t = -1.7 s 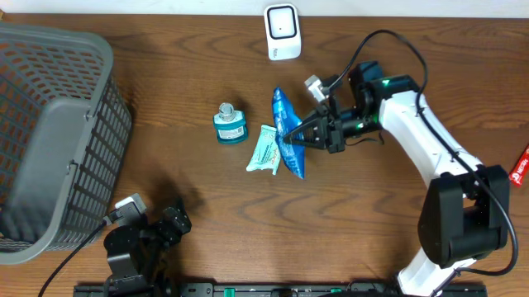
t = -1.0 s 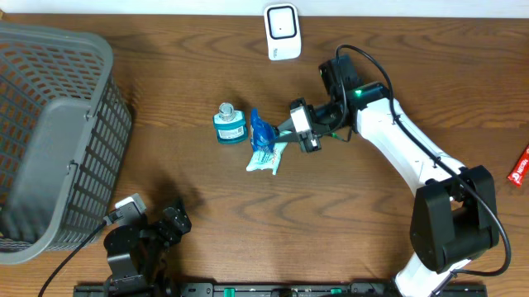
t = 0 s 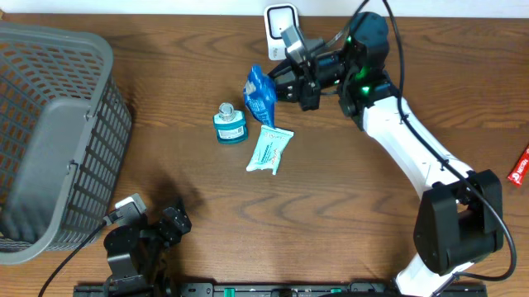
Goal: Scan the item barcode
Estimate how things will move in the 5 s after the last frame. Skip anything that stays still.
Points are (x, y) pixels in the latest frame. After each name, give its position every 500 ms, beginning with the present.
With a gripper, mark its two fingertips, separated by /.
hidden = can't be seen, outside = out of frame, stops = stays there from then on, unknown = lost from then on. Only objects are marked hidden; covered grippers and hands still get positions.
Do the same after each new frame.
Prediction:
blue Oreo pack: (260, 96) (265, 82) (268, 70) (267, 58) (266, 46) (283, 45) (373, 59) (487, 112) (509, 165) stops
robot's right gripper: (256, 93)/(256, 93) (273, 75)/(273, 75) (265, 62)/(265, 62) (262, 25)/(262, 25) (266, 27)/(266, 27) (288, 33)/(288, 33) (375, 55)/(375, 55) (512, 105)/(512, 105) (521, 162)/outside (493, 96)/(515, 130) (347, 79)/(383, 74)

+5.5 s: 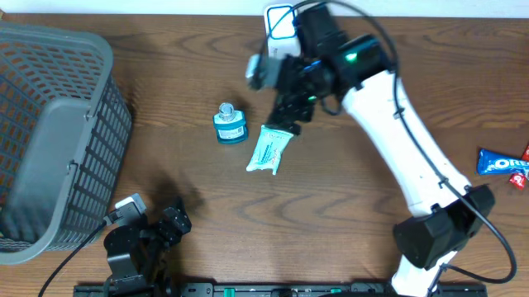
teal mouthwash bottle: (230, 125) (230, 125) (230, 125) (230, 125) (229, 121) (232, 125) (234, 137) (247, 135) (259, 128) (259, 125) (270, 111)
robot's right gripper: (265, 125)/(274, 82) (241, 126)/(244, 85) (234, 121)/(236, 78) (221, 132)/(219, 92) (225, 129)/(223, 106) (228, 126)/(227, 114) (226, 134)/(228, 124) (253, 121)/(256, 116) (266, 110)/(270, 107) (263, 106)/(266, 104) (270, 104)/(275, 100)

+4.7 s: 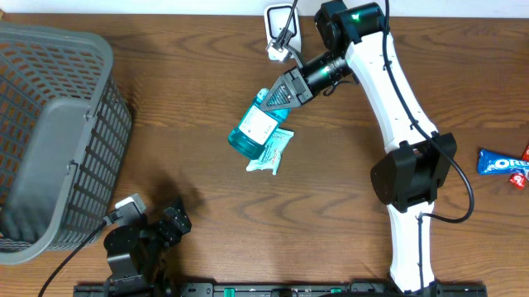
teal mouthwash bottle: (259, 125) (278, 101) (295, 58) hidden hidden hidden hidden (328, 20) (399, 59) (469, 97) hidden
robot's right gripper: (264, 107)/(268, 105) (278, 88)/(285, 83) (294, 44)/(304, 38) (312, 1)/outside outside (284, 3)/outside (280, 12)/(286, 5) (306, 20)/(311, 12) (398, 48)/(405, 40) (487, 101)/(498, 97) (501, 121)/outside

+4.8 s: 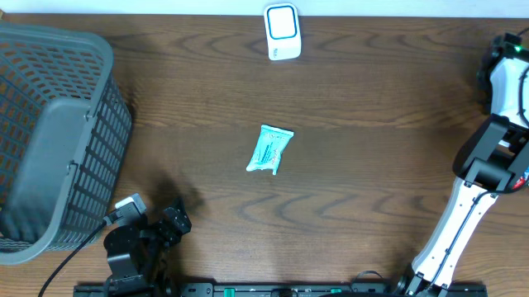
mint green wipes packet: (269, 149) (269, 149) (269, 149) (269, 149) (272, 151) (265, 156) (269, 147) (322, 155) (341, 161) (330, 164) (327, 148)
robot's right gripper: (517, 122)/outside (472, 105)/(515, 106) (323, 83)/(356, 85) (254, 130)/(286, 142) (273, 146)/(287, 152) (273, 149)/(274, 150) (258, 141)/(258, 141) (324, 131)/(325, 131) (348, 158)/(348, 158) (329, 161)/(329, 162) (330, 164)/(330, 165)

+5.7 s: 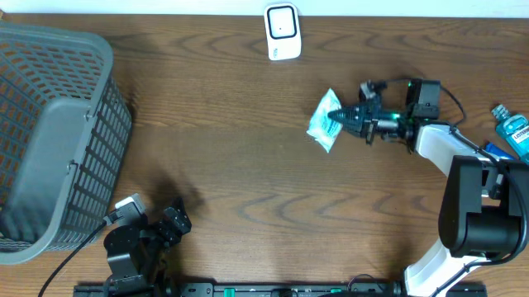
mint green wipes packet: (326, 120) (304, 121) (289, 122) (298, 125) (302, 125) (293, 118) (282, 106) (271, 58) (265, 26) (270, 40) (294, 46)
robot's right gripper: (329, 116)/(329, 116) (310, 106)/(310, 106) (292, 125)/(292, 124) (299, 131)/(299, 130) (305, 126)/(305, 125) (296, 111)/(296, 111) (290, 101)/(290, 102) (273, 41)/(273, 42) (278, 22)/(278, 23) (277, 34)/(277, 35) (290, 38)/(291, 38)

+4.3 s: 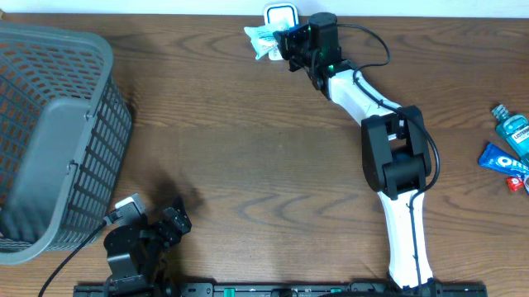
mint green wipes packet: (268, 40) (274, 41) (348, 60) (436, 97) (464, 124) stops
robot's right gripper: (276, 35)/(277, 35) (281, 30)/(281, 31) (348, 39)/(348, 40) (453, 88)/(453, 88) (457, 112)/(472, 129) (488, 93)/(488, 93) (459, 125)/(459, 125) (455, 115)/(466, 127) (491, 71)/outside (495, 121)/outside (495, 168)/outside

